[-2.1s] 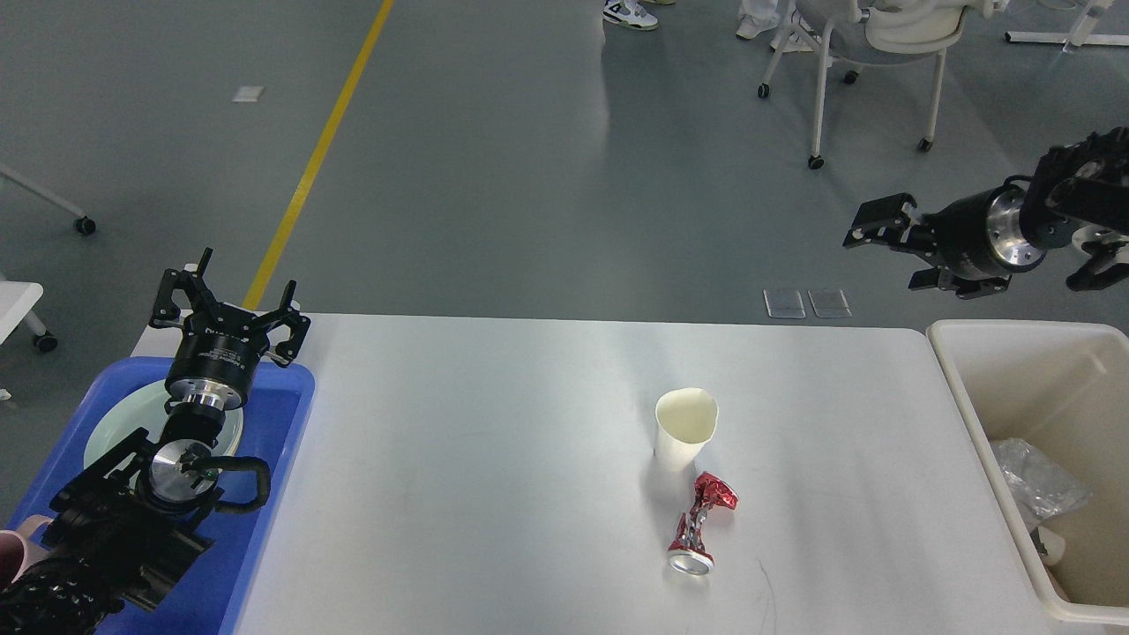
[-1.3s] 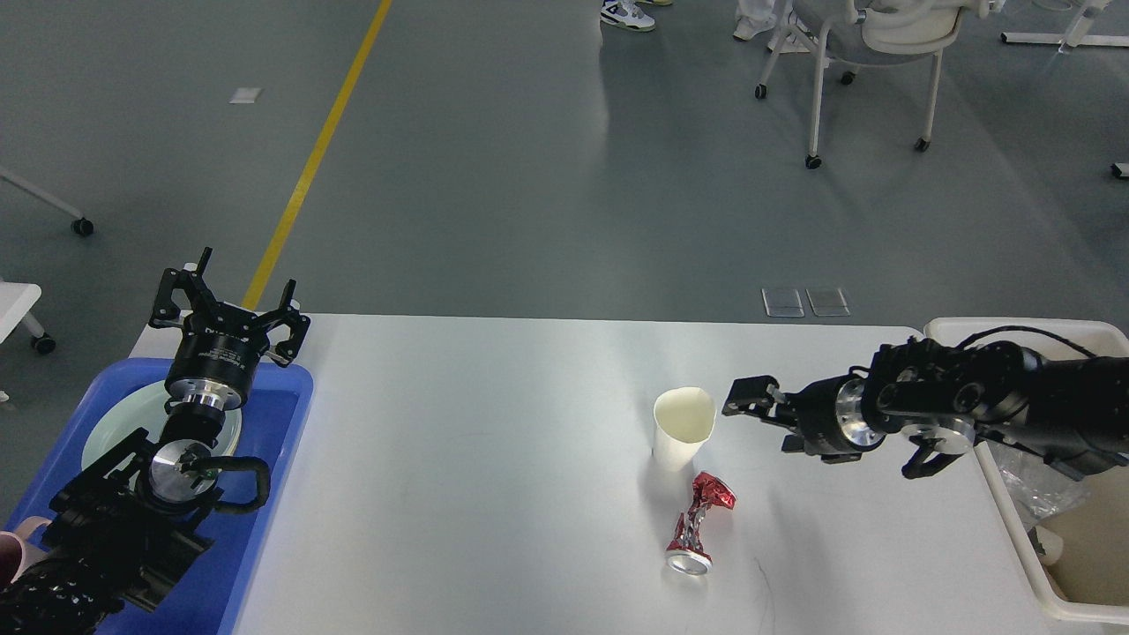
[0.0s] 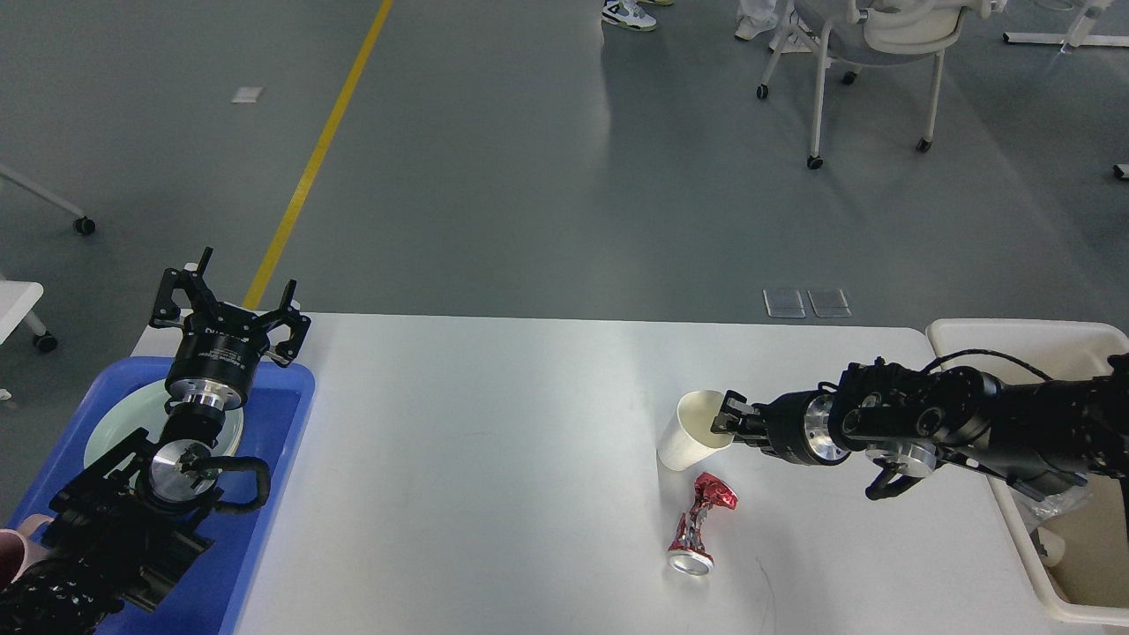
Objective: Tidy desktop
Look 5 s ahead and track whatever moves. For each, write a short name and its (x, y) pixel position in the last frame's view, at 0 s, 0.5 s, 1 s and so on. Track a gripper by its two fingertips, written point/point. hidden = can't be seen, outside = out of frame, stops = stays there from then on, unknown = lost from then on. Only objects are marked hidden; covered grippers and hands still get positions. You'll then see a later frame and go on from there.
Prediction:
white paper cup: (695, 429) (776, 392) (766, 233) (966, 299) (1108, 397) (1047, 491) hidden hidden hidden hidden hidden
robot's right gripper: (718, 427)/(718, 427) (793, 395)/(793, 395) (790, 223)/(790, 223) (1024, 301)/(1024, 301) outside (1103, 407)/outside (1006, 197)/(1072, 232) (743, 301)/(800, 346) (723, 392)/(778, 437) (660, 451)/(709, 501) (645, 487)/(673, 516)

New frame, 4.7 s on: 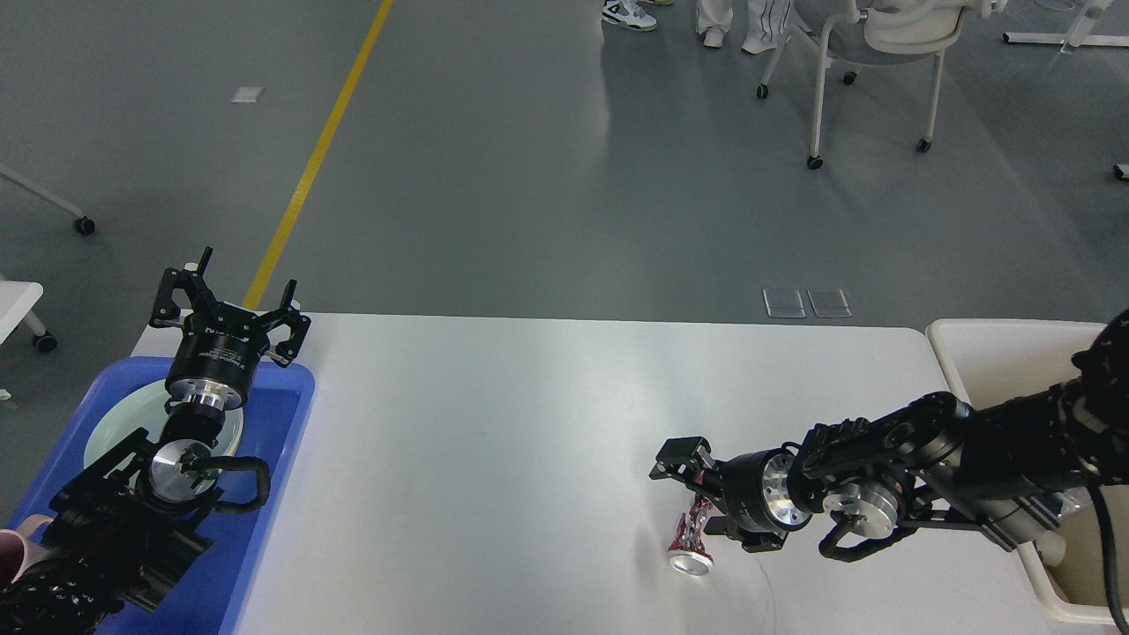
crushed red can: (700, 524) (679, 519) (670, 510) (679, 500) (685, 495) (701, 479) (772, 394) (902, 327) (1038, 391) hidden hidden
robot's right gripper: (649, 476)/(698, 525) (640, 489)/(659, 510) (640, 471)/(670, 504) (662, 460)/(701, 497) (651, 498)/(675, 521) (661, 512)/(661, 512) (768, 390)/(768, 390) (815, 349)/(815, 349) (1081, 420)/(1081, 420) (1063, 450)/outside (1073, 308)/(1111, 366)

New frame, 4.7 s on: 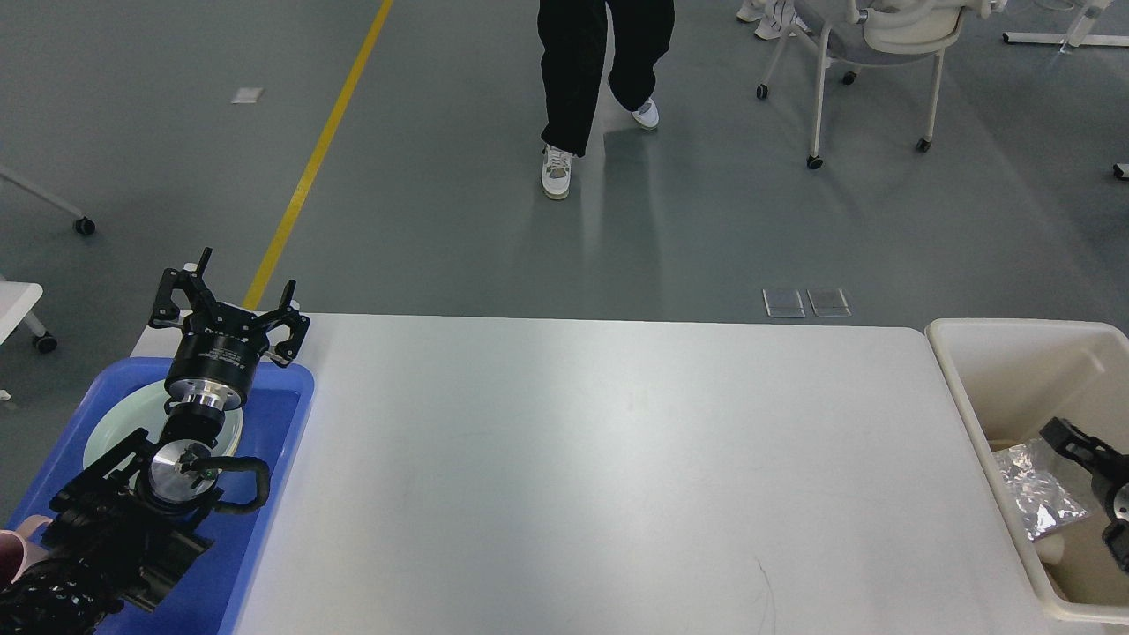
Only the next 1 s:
robot's right gripper: (1070, 422)/outside (1042, 236)/(1027, 302) (925, 175)/(868, 230)

